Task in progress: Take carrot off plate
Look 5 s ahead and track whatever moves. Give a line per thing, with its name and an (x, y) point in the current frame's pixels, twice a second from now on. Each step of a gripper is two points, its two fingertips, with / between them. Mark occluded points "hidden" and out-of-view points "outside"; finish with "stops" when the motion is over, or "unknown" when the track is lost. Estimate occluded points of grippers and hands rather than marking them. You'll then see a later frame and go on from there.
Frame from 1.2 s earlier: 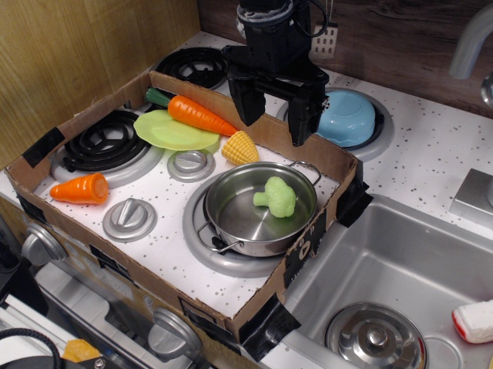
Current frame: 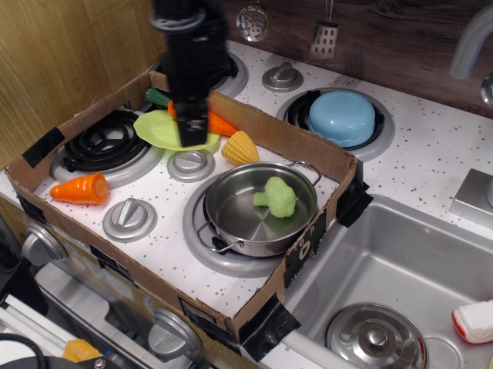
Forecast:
orange carrot with green top: (192, 113) (192, 113) (192, 113) (192, 113) (192, 113) (186, 113) (179, 114) (177, 115) (176, 91) (153, 102) (126, 148)
yellow corn piece: (240, 149) (240, 149) (240, 149) (240, 149) (240, 149) (240, 149) (240, 149) (244, 149) (255, 150) stops
black robot gripper: (187, 117)/(194, 145) (187, 105)/(182, 136) (187, 94)/(170, 127) (192, 95)/(169, 129) (196, 101)/(172, 134) (186, 105)/(164, 133) (177, 111)/(159, 133) (177, 111)/(163, 131) (176, 92)/(163, 112) (156, 107)/(145, 128) (136, 155)/(126, 176)

